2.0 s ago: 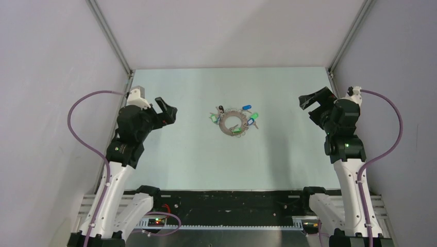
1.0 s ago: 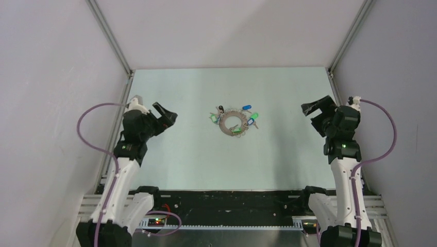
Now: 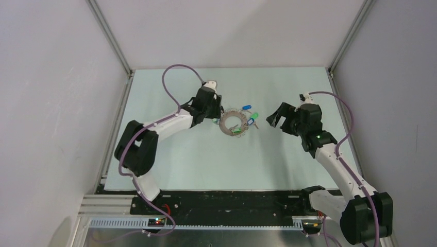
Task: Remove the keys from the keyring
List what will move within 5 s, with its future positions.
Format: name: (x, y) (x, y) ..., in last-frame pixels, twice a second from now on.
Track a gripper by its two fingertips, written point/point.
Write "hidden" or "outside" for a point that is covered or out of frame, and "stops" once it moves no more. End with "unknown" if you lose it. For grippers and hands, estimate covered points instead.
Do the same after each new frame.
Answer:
large metal keyring with tagged keys: (234, 123) (233, 121) (227, 119) (229, 113) (223, 117) (221, 117) (226, 116) (233, 106) (225, 101) (217, 96) (213, 99)
robot's left gripper: (209, 111)/(220, 112) (214, 119)/(219, 119) (215, 113)/(215, 113) (219, 104)/(219, 104) (218, 108)/(218, 108) (215, 106)/(215, 106) (184, 102)/(201, 104) (200, 114)/(214, 120) (207, 109)/(219, 121) (208, 104)/(220, 115) (210, 102)/(216, 107)
robot's right gripper: (268, 119)/(283, 125) (269, 116)/(284, 121) (263, 120)/(278, 123) (233, 132)/(247, 123) (220, 129)/(233, 114) (221, 121)/(222, 119) (236, 102)/(239, 99) (238, 99)/(241, 96) (233, 94)/(235, 90) (224, 93)/(225, 90) (220, 97)/(222, 93)

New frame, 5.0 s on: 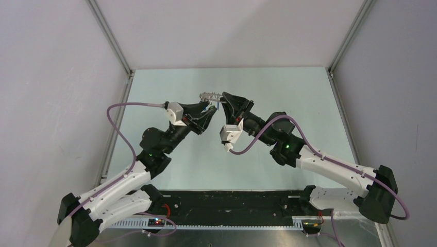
large metal keyring with tagged keys: (213, 99) (212, 99) (217, 101) (221, 115) (218, 135) (220, 141) (216, 136) (216, 140) (213, 138) (218, 135) (216, 140)
robot's left gripper: (210, 102)/(216, 107) (213, 104)/(216, 107) (215, 106)/(215, 106) (215, 112)/(215, 112) (216, 130)/(216, 130) (214, 128)/(214, 128) (213, 128)/(213, 128) (212, 129)/(212, 129) (213, 130)/(213, 130) (210, 127)/(210, 127) (209, 127)/(209, 127)
robot's right gripper: (221, 97)/(222, 93) (220, 97)/(222, 93) (222, 96)/(224, 92) (229, 108)/(233, 103) (231, 129)/(236, 119) (228, 131)/(231, 123) (226, 130)/(228, 123) (219, 138)/(222, 126) (218, 130)/(220, 125) (225, 122)/(225, 121) (223, 126)/(225, 121)

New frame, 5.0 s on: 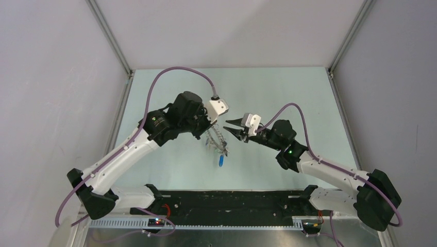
robot's right gripper: (223, 126)/(225, 121) (223, 129)/(225, 123) (219, 134)/(224, 122) (215, 134)/(224, 117) (221, 125)/(232, 111) (220, 128)/(223, 121) (216, 133)/(217, 130) (215, 136)/(217, 129) (217, 134)/(219, 127) (219, 126)/(221, 120) (214, 128)/(216, 120)

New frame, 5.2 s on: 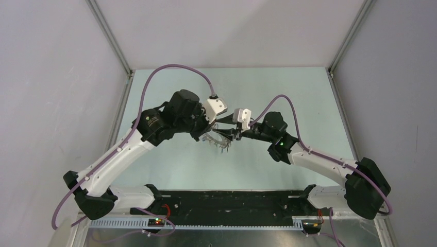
large metal keyring with tagged keys: (216, 139) (215, 143) (215, 143) (213, 144) (211, 144) (210, 145) (210, 146) (214, 142) (215, 141) stops
robot's right gripper: (213, 129)/(214, 121) (212, 128)/(212, 125) (213, 129)/(213, 127) (212, 133)/(213, 126) (212, 129)/(212, 129) (212, 130)/(212, 130) (212, 132)/(212, 132) (216, 127)/(216, 127) (215, 137)/(217, 126) (214, 137)/(215, 126) (211, 139)/(212, 129)

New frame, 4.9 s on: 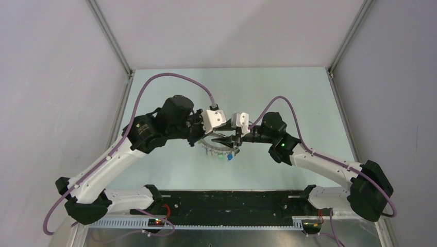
robot's right gripper: (211, 139)/(212, 129) (211, 135)/(212, 132) (211, 139)/(212, 130) (211, 135)/(211, 131) (213, 132)/(213, 132) (214, 132)/(214, 130) (214, 131)/(214, 131) (214, 124)/(214, 124) (216, 123)/(216, 123) (220, 119)/(220, 119) (220, 118)/(220, 118)

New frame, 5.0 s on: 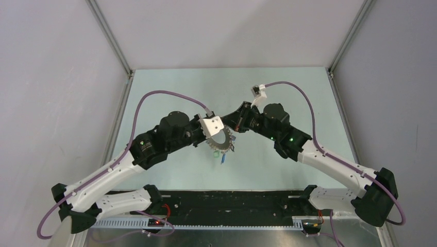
large metal keyring with tagged keys: (221, 141) (219, 140) (220, 141) (221, 141) (221, 143) (221, 146) (220, 151) (218, 152) (224, 150) (219, 142) (216, 140)
robot's left gripper: (212, 127)/(212, 127) (210, 126)/(210, 126) (210, 126)/(210, 126) (212, 127)/(212, 127) (214, 132)/(214, 132) (216, 134)/(216, 134) (213, 137)/(213, 137) (214, 138)/(214, 138) (216, 133)/(216, 133) (212, 124)/(212, 124) (212, 124)/(212, 124)
robot's right gripper: (220, 118)/(220, 118) (219, 121)/(219, 121) (217, 126)/(217, 126) (219, 121)/(219, 121) (219, 123)/(219, 123) (220, 125)/(220, 125) (222, 119)/(228, 120) (230, 135)/(235, 124) (224, 139)/(227, 127) (225, 139)/(229, 129) (220, 130)/(224, 122)

